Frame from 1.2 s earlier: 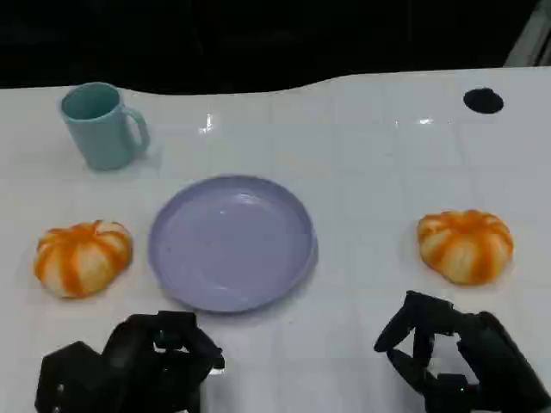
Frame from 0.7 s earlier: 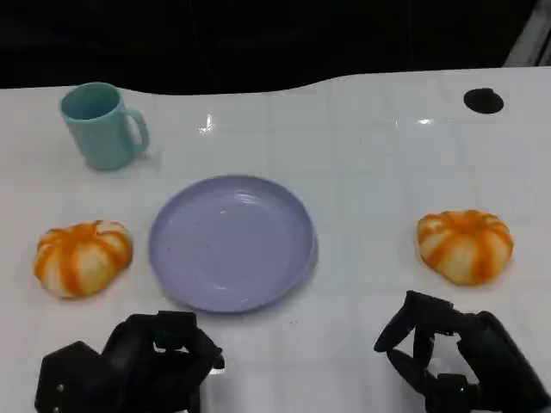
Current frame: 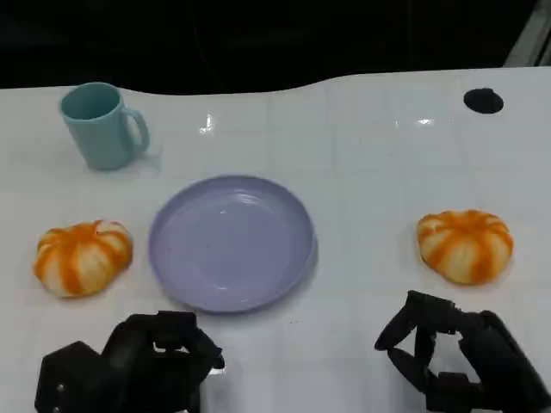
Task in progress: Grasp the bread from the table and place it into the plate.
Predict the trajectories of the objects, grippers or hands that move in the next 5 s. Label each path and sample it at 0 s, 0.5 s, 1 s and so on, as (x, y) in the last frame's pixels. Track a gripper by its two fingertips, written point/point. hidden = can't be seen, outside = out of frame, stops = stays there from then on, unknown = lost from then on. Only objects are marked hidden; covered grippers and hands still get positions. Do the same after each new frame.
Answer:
orange striped bread roll: (465, 246) (465, 246) (465, 246) (465, 246) (465, 246) (465, 246) (463, 240) (461, 233) (457, 226) (453, 220) (414, 205)
right gripper: (389, 349)/(376, 347) (404, 331)/(381, 301) (427, 318)/(396, 246) (451, 292)/(420, 208) (461, 286)/(427, 200) (457, 293)/(421, 210) (456, 283)/(427, 208) (456, 273)/(434, 206) (453, 264)/(434, 205) (448, 255)/(431, 204) (409, 243)/(394, 196)

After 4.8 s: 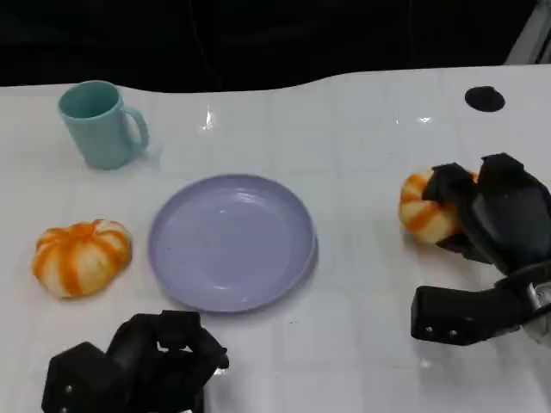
orange striped bread roll: (444, 206) (368, 203) (292, 199) (256, 213) (253, 231) (252, 238) stops
left gripper: (227, 365)/(226, 350) (229, 364)/(228, 349) (230, 363)/(230, 349) (235, 366)/(234, 351) (236, 368)/(236, 353) (237, 368)/(237, 353) (237, 367)/(237, 352) (238, 366)/(238, 351) (238, 365)/(238, 351) (235, 365)/(235, 351) (231, 366)/(231, 352)
right gripper: (437, 244)/(424, 197) (369, 242)/(349, 195) (301, 241)/(274, 193) (265, 251)/(236, 202) (256, 253)/(219, 191) (277, 263)/(240, 207) (318, 278)/(286, 240) (359, 293)/(332, 273) (397, 322)/(376, 321) (411, 347)/(392, 349) (408, 352)/(390, 354)

